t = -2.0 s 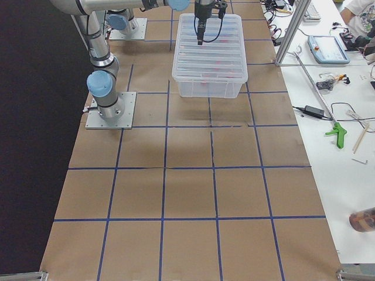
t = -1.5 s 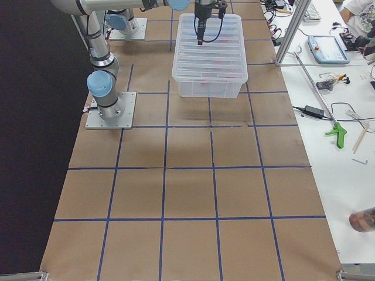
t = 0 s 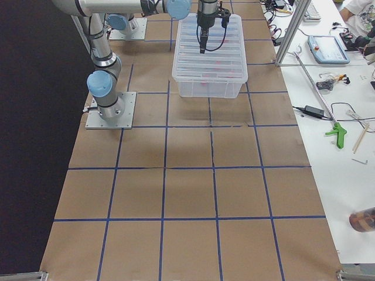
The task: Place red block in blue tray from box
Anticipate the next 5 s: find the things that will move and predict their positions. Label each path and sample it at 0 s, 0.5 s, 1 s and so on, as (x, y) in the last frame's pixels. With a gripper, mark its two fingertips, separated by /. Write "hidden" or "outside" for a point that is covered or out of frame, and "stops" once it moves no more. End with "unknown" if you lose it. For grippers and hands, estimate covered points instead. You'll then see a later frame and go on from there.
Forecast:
clear plastic box lid: (210, 47) (210, 47) (210, 47) (210, 47) (210, 47) (210, 47) (211, 48) (211, 52) (212, 56) (212, 61) (211, 67)
robot's right gripper: (203, 40)/(202, 52) (203, 58)/(200, 70) (201, 68)/(198, 80) (200, 71)/(198, 83) (201, 75)/(199, 87) (199, 79)/(197, 91) (199, 81)/(198, 94) (199, 86)/(198, 100) (201, 90)/(200, 104) (201, 97)/(200, 110) (200, 104)/(198, 118)

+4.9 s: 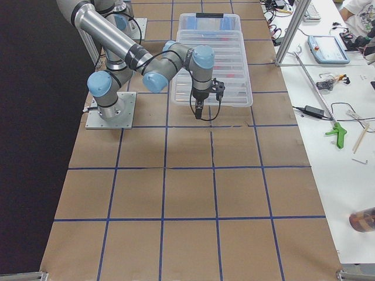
robot's left gripper: outside outside outside/(202, 0) outside/(199, 3) (209, 6)/(196, 8) (208, 16)/(195, 16) (209, 29)/(196, 29) (210, 41)/(198, 41) (208, 44)/(198, 44) (208, 41)/(203, 41) (210, 27)/(205, 27)
robot's right gripper: (200, 103)/(198, 117) (199, 107)/(197, 122) (204, 101)/(202, 115) (211, 68)/(208, 81) (208, 32)/(204, 43) (205, 27)/(201, 38) (205, 30)/(201, 41) stops

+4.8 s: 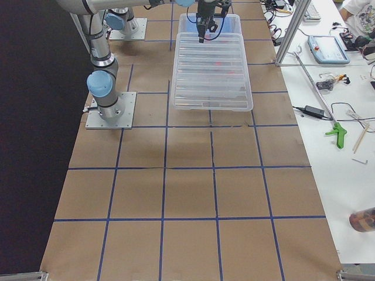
robot's left gripper: (210, 34)/(205, 34) (210, 16)/(205, 16) (212, 1)/(207, 2) (211, 4)/(206, 4) (210, 17)/(206, 17) (210, 21)/(205, 21) (213, 14)/(202, 15) outside outside outside outside
robot's right gripper: (204, 31)/(201, 42) (204, 31)/(201, 42) (204, 31)/(201, 42) (204, 32)/(201, 43) (204, 32)/(201, 43) (204, 34)/(202, 45) (210, 51)/(208, 64) (210, 81)/(207, 96) (205, 108)/(202, 124) (202, 115)/(199, 130) (201, 113)/(198, 128)

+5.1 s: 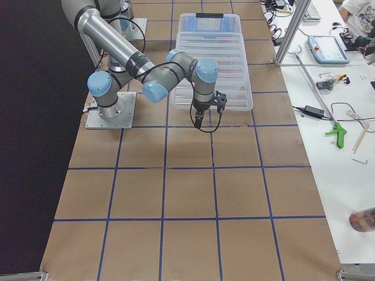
clear plastic box lid: (211, 70) (212, 66) (212, 61) (212, 57) (210, 53) (210, 50) stops
robot's right gripper: (201, 112)/(198, 127) (202, 107)/(200, 122) (203, 101)/(202, 116) (204, 96)/(203, 111) (201, 89)/(200, 103) (199, 85)/(199, 99) (200, 83)/(200, 97) (209, 70)/(210, 84) (213, 43)/(212, 56) (209, 24)/(208, 36) (208, 27)/(206, 39)

